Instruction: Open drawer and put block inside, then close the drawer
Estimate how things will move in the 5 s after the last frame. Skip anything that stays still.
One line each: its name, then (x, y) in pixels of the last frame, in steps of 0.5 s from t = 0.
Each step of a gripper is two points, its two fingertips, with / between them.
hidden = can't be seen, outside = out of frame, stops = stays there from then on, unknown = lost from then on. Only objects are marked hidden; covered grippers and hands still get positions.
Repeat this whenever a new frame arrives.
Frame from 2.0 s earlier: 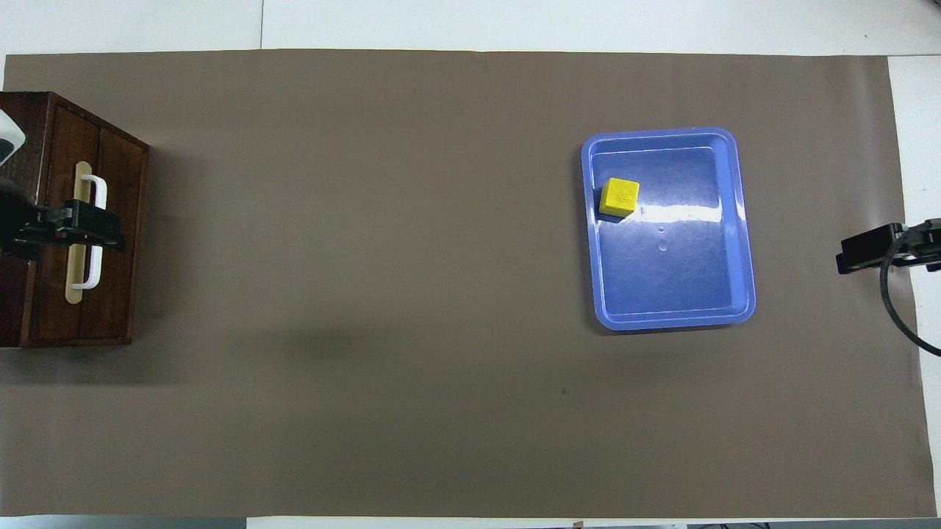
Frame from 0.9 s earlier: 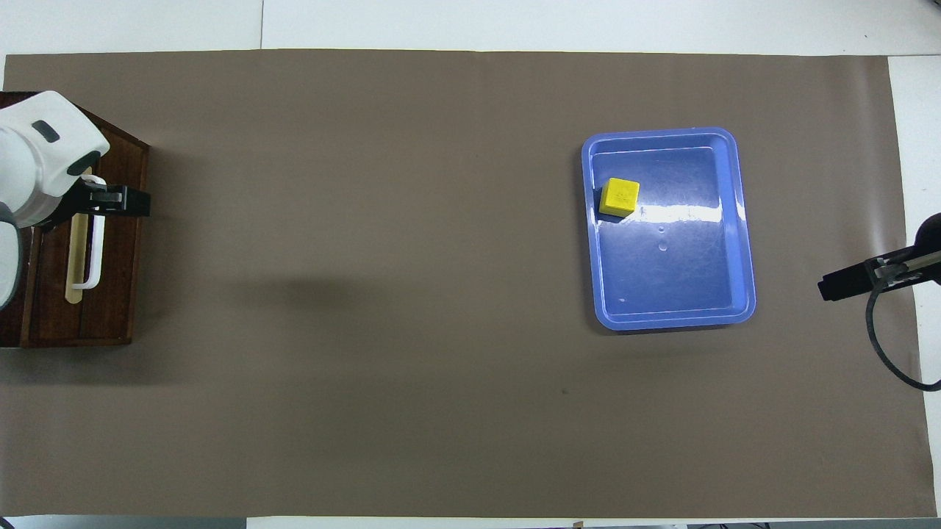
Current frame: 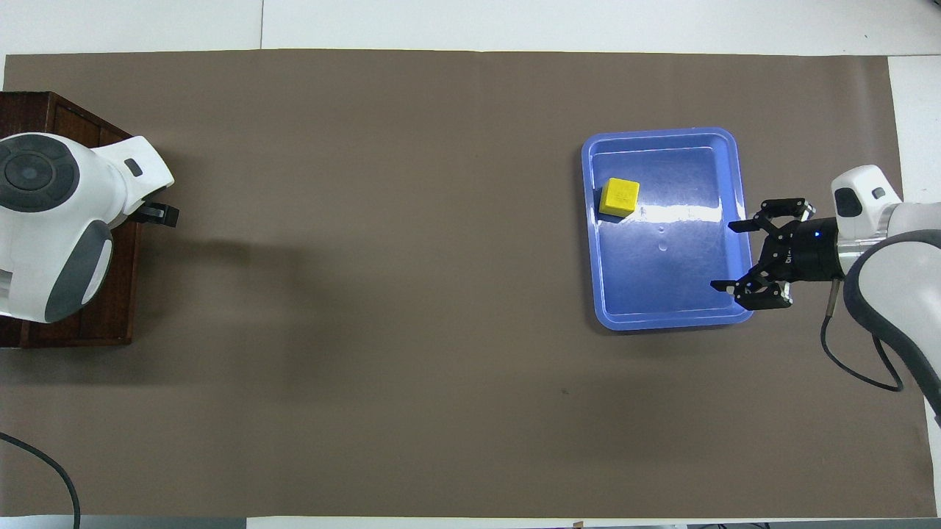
yellow block: (619, 197) (619, 197) (619, 197) (619, 197) (619, 197) (619, 197) (619, 198) (617, 203) (616, 195) (596, 187) (523, 209)
wooden drawer with white handle: (21, 226) (45, 228) (113, 231) (122, 232) stops
robot's left gripper: (144, 210)/(75, 196) (182, 205)/(115, 198) (267, 208)/(205, 208) (276, 214)/(214, 216) (258, 194)/(191, 201) (248, 177)/(180, 205) (257, 158)/(212, 215) (294, 163)/(281, 232) (358, 185)/(367, 248) (346, 179)/(355, 241) (369, 183)/(379, 243)
robot's right gripper: (728, 228)/(713, 281) (689, 205)/(680, 260) (656, 182)/(647, 234) (639, 171)/(630, 223) (634, 170)/(624, 221) (623, 175)/(612, 225) (625, 182)/(614, 231) (620, 190)/(613, 219) (617, 180)/(611, 210) (600, 171)/(596, 204) (522, 194)/(519, 228)

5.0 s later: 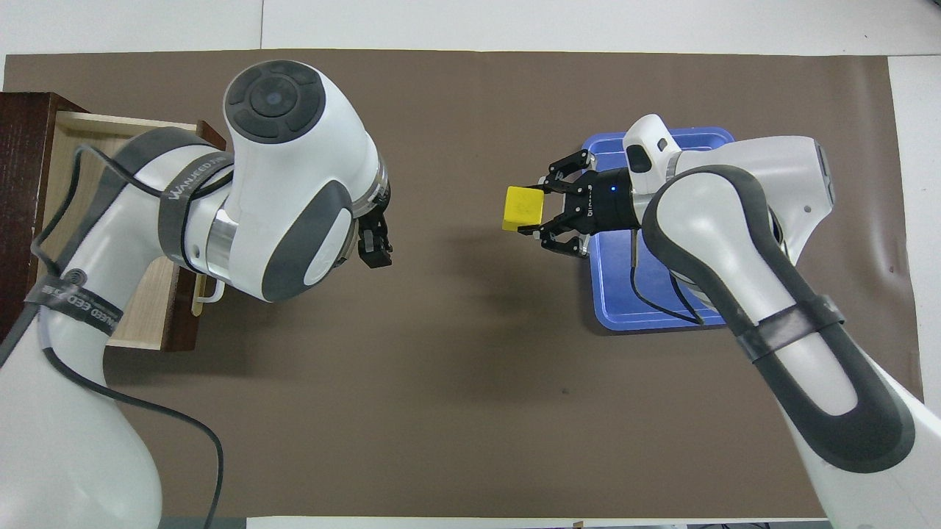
yellow block: (523, 209) (471, 222) (466, 223) (468, 223) (470, 223) (469, 225) (413, 212) (260, 181) (145, 181) (127, 224) (135, 249)
robot's left gripper: (368, 183)/(379, 243) (423, 185)/(431, 245) (433, 181)/(440, 240) (442, 197)/(445, 236) (442, 199)/(445, 235) (444, 200)/(446, 236) (407, 188)/(407, 225) (234, 153)/(230, 192) (98, 148)/(91, 187) (109, 208)/(103, 243) (102, 225)/(97, 264)
robot's right gripper: (523, 194)/(519, 228) (474, 205)/(471, 240) (467, 206)/(463, 241) (471, 204)/(467, 239) (471, 204)/(467, 239) (477, 193)/(469, 252) (480, 190)/(471, 250) (572, 179)/(559, 238) (683, 183)/(661, 242) (786, 220)/(746, 268) (862, 267)/(791, 282)

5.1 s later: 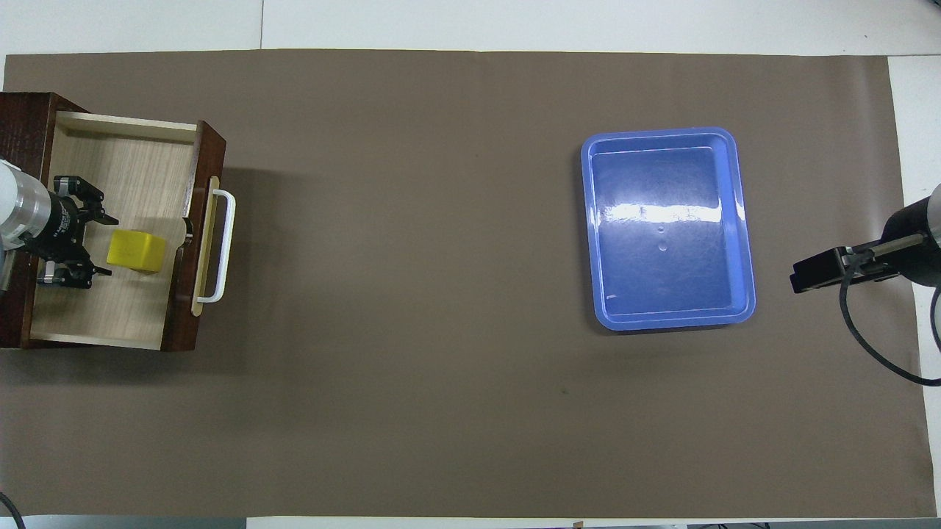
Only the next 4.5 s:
yellow block: (137, 251) (137, 251) hidden (122, 251) (94, 250) hidden hidden hidden hidden hidden
wooden drawer with white handle: (128, 232) (128, 232) (128, 232) (115, 231) (70, 228) (25, 226) stops
robot's left gripper: (93, 218)/(88, 266) (172, 173)/(161, 238) (225, 203)/(215, 262) (182, 197)/(172, 256) (114, 190)/(108, 252) (52, 196)/(49, 258) (42, 191)/(36, 254) (64, 177)/(21, 243) (113, 227)/(37, 261) (106, 231)/(24, 252)
robot's right gripper: (874, 272)/(799, 283) (887, 255)/(811, 261) (883, 257)/(808, 261) (888, 254)/(812, 257) stops

